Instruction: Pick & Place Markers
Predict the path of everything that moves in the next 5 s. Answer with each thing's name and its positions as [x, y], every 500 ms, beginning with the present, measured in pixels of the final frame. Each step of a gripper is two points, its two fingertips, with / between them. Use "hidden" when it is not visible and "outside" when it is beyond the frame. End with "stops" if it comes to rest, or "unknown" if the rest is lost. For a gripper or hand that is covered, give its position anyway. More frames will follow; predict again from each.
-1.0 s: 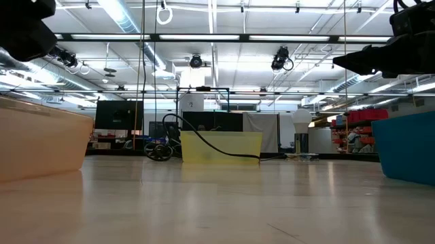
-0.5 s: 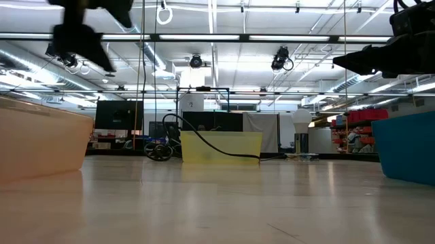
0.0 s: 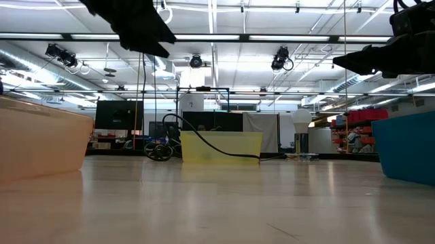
robot's left gripper: [168, 56]/[174, 42] [147, 73]/[159, 71] [126, 76]/[140, 74] [112, 72]/[126, 70] [104, 70]/[119, 66] [111, 78]/[123, 75] [94, 81]/[113, 82] stops

